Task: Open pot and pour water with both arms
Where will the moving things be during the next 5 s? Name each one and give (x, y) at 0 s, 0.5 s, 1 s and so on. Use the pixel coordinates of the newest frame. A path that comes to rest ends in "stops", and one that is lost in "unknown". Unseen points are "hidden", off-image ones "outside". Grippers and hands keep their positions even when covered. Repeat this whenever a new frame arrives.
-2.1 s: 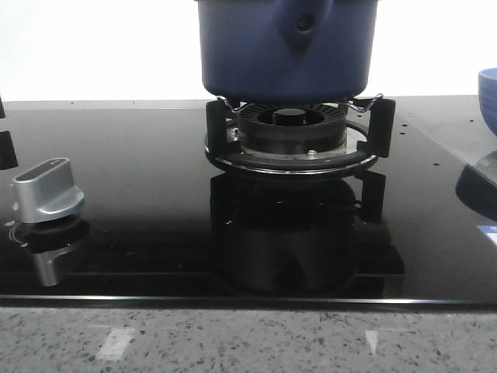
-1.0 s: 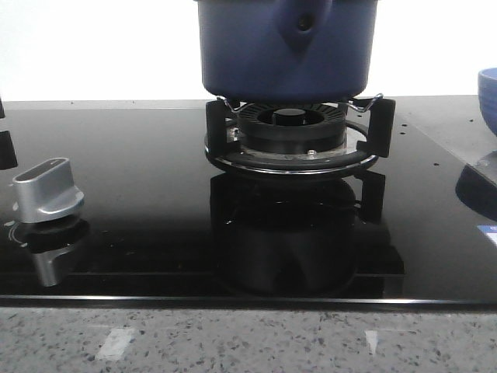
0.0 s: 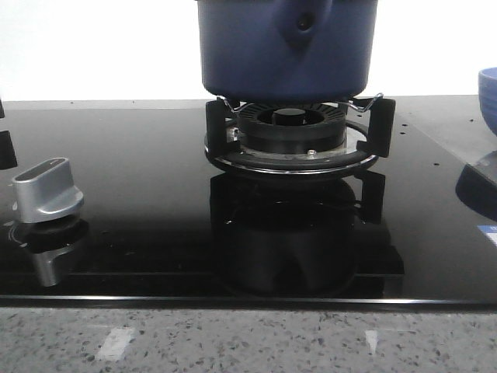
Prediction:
light blue bowl: (489, 99) (489, 99) (489, 99) (489, 99) (489, 99) (489, 99) (489, 99) (489, 99) (489, 99) (487, 98) (481, 42)

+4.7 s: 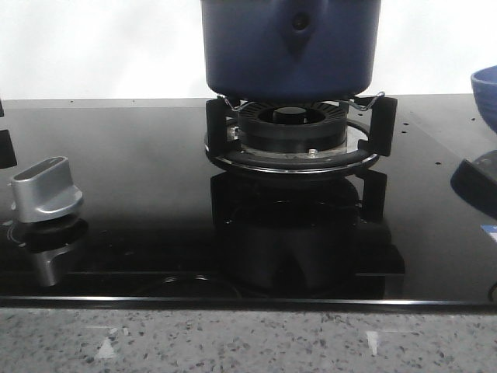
light blue bowl: (486, 96) (478, 5) hidden hidden hidden hidden hidden hidden hidden hidden hidden

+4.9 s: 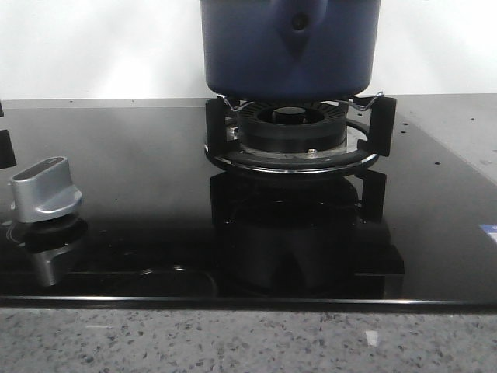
light blue bowl: hidden hidden hidden (488, 77) (490, 97) stops

